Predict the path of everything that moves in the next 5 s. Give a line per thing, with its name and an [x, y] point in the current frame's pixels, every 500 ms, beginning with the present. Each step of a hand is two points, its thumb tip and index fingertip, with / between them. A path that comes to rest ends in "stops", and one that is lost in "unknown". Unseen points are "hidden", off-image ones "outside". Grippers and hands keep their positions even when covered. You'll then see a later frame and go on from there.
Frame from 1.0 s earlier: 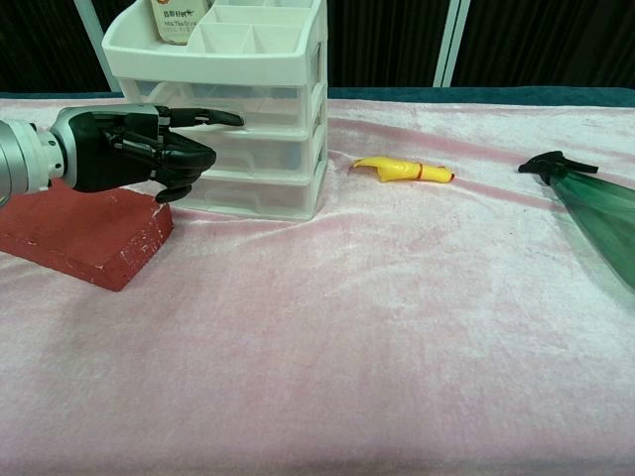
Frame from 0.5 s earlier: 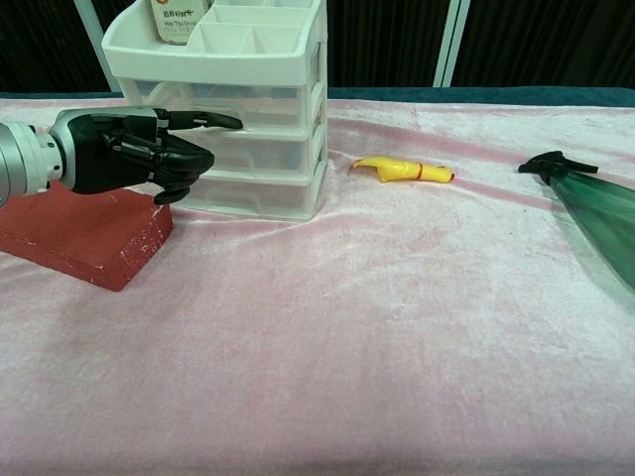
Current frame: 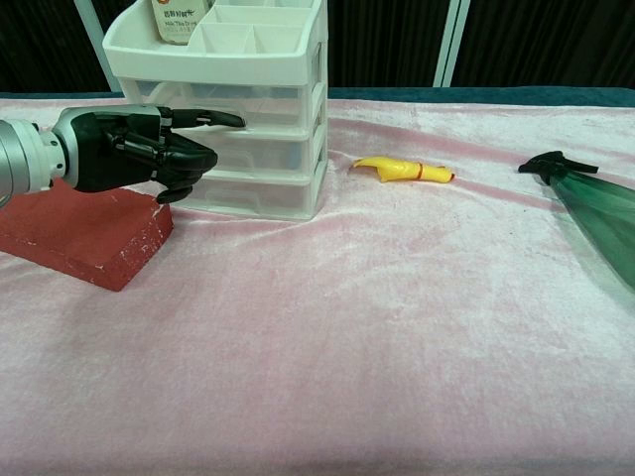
clear plastic drawer: [221, 97] [221, 97] [221, 97] [220, 100] [219, 103] [218, 108] [217, 113] [214, 119] [212, 127] [209, 135] [205, 140]
black robot hand: [214, 158]/[243, 123] [210, 157]/[240, 122] [212, 162]/[242, 124] [208, 169]/[241, 127] [202, 175]/[240, 129] [199, 185]/[241, 135] [195, 198]/[241, 143] [190, 212]/[242, 151] [188, 228]/[247, 161] [186, 250]/[249, 179] [181, 265]/[247, 200]

